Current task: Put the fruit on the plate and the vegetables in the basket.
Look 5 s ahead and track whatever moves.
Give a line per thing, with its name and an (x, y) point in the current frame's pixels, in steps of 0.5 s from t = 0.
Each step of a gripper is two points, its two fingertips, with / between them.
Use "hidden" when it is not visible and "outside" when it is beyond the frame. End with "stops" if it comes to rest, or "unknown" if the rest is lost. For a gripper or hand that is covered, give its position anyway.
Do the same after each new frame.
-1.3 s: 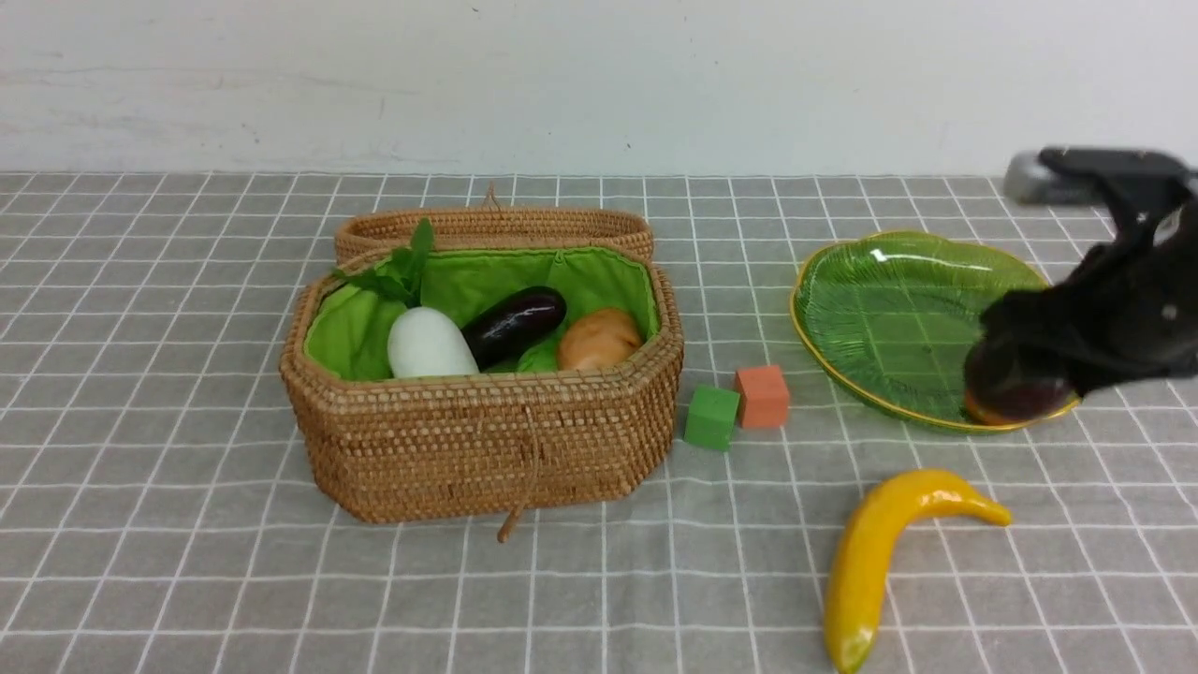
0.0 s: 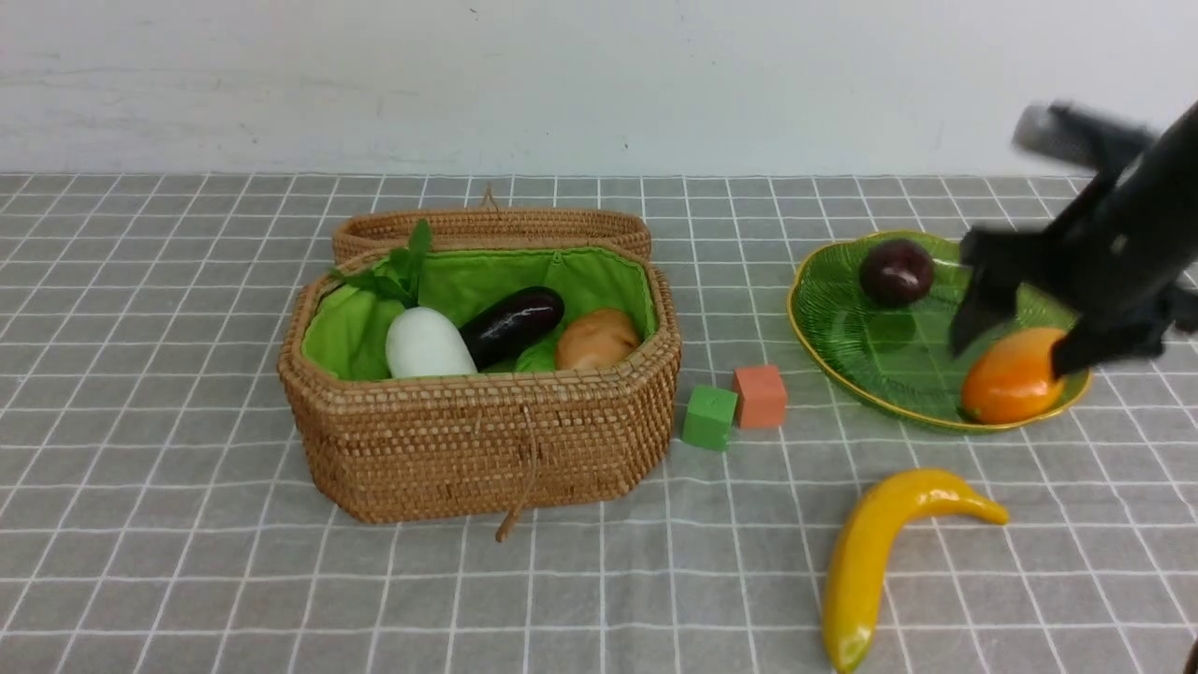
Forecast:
yellow banana: (884, 541) (885, 545) (908, 408) (877, 285) (918, 312) (874, 319) (884, 324) stops
robot's right gripper: (947, 343)/(1038, 366) (835, 540)/(911, 556) (888, 323)/(932, 319) (839, 315)/(871, 298) (882, 300)/(956, 275) (1162, 184)/(1169, 184) outside outside outside outside outside

